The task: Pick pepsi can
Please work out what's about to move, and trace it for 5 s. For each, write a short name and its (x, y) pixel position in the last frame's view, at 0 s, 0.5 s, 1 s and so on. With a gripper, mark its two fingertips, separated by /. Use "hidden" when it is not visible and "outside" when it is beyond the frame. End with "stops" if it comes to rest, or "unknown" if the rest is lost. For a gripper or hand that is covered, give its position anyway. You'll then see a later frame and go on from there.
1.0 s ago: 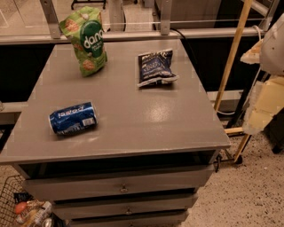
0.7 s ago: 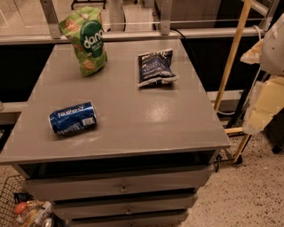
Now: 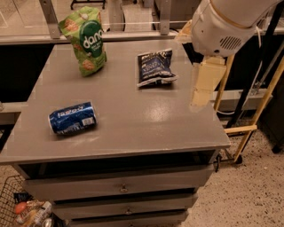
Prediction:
blue pepsi can: (73, 118) (73, 118) (73, 118) (73, 118) (73, 118) (73, 118) (73, 118) (73, 121) (73, 124) (75, 114) (75, 96)
robot gripper: (195, 110)/(176, 40) (187, 112)/(167, 45) (162, 117)/(139, 57) (132, 123)/(110, 70) (111, 128)/(88, 78) (102, 135)/(78, 88) (92, 142)/(69, 97) (86, 140)/(69, 105) (80, 137)/(69, 113) (81, 127)/(71, 104) (79, 109)/(68, 86)

